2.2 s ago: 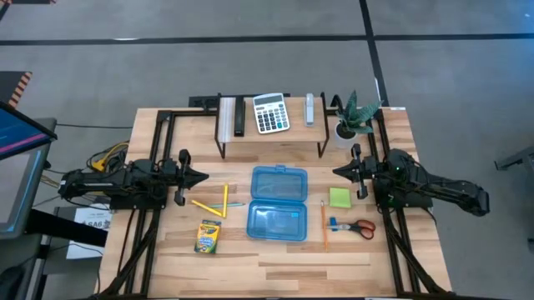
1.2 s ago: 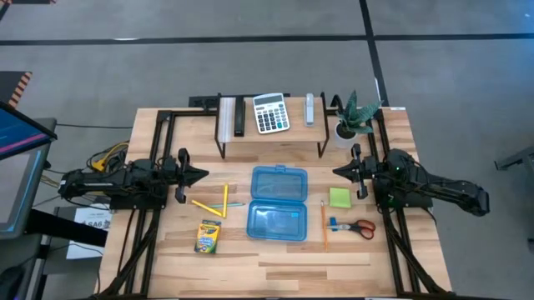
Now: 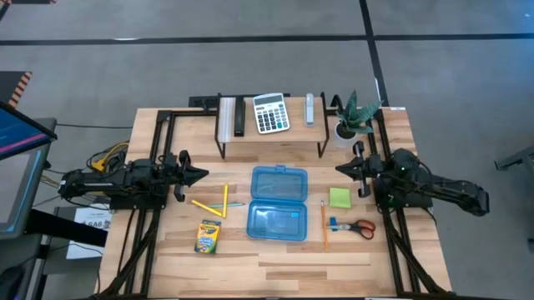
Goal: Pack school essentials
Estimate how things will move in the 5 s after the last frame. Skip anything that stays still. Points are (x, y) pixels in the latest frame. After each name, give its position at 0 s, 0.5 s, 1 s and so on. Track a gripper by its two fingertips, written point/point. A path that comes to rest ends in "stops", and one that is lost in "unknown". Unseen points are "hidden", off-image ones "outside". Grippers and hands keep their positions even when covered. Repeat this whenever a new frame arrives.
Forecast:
robot's right gripper: (336, 168)/(336, 166) (346, 156)/(346, 155) (349, 154)/(348, 153) (337, 152)/(337, 150) (325, 159)/(325, 157) (324, 172)/(324, 171) (325, 189)/(325, 188) (327, 197)/(327, 195) (335, 219)/(336, 211) (325, 223)/(328, 211) (321, 221)/(325, 210)

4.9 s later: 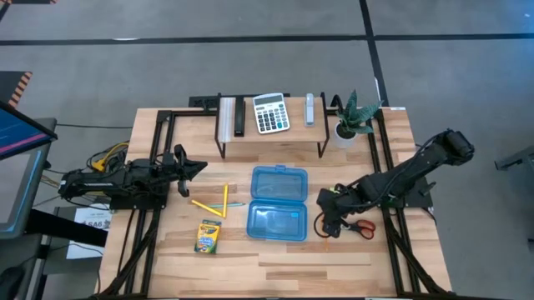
robot's right gripper: (322, 222)/(325, 212) (322, 219)/(327, 209) (322, 220)/(327, 210) (322, 216)/(328, 206) (323, 218)/(329, 209) (319, 224)/(326, 213) (322, 219)/(331, 209) (320, 220)/(329, 210) (321, 222)/(330, 212) (325, 222)/(330, 217) (329, 222)/(330, 222)

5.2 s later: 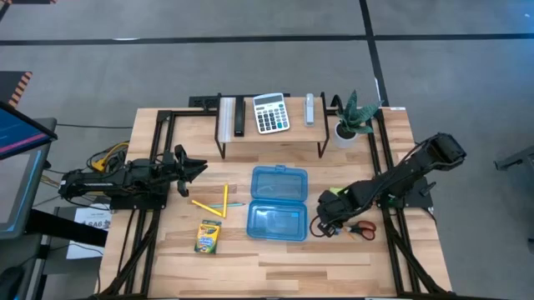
orange pencil: (335, 223) hidden hidden hidden hidden (278, 212) hidden hidden (278, 212) stops
robot's right gripper: (331, 221)/(331, 220) (308, 212)/(309, 211) (276, 216)/(276, 215) (272, 217)/(272, 215) (271, 214)/(271, 206) (267, 218)/(267, 209) (270, 219)/(270, 209) (268, 218)/(267, 209) (268, 225)/(267, 216) (278, 218)/(277, 209) (279, 215)/(278, 205)

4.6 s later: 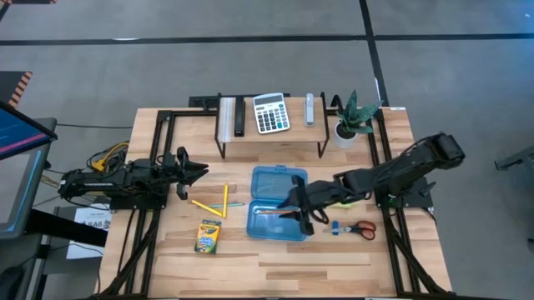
robot's left gripper: (208, 167)/(208, 171) (208, 167)/(208, 171) (208, 166)/(208, 169) (208, 166)/(208, 170) (208, 167)/(208, 170) (208, 167)/(208, 171) (208, 174)/(208, 178) (212, 185)/(211, 190) (213, 196)/(212, 204) (205, 200)/(205, 207) (202, 204)/(202, 212)

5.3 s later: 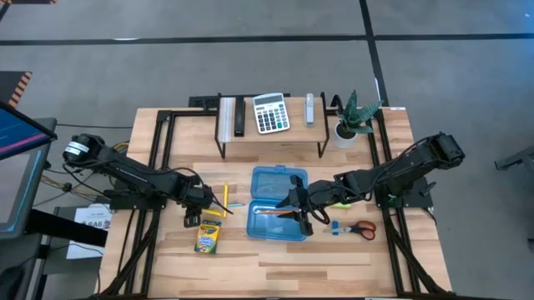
yellow highlighter: (206, 211) (205, 211) (205, 211) (206, 208) (206, 206) (224, 208) (255, 214) (271, 222) stops
robot's left gripper: (201, 204)/(201, 211) (196, 204)/(196, 212) (195, 204)/(196, 211) (194, 211)/(194, 212) (190, 213)/(190, 214) (210, 209)/(210, 209) (246, 215)/(246, 215) (259, 214)/(258, 218) (251, 207)/(250, 215) (231, 196)/(232, 203) (224, 187)/(228, 192)
robot's right gripper: (278, 217)/(276, 207) (278, 217)/(276, 207) (278, 217)/(276, 207) (278, 217)/(276, 207) (278, 217)/(277, 207) (278, 217)/(276, 207) (289, 211)/(288, 201) stops

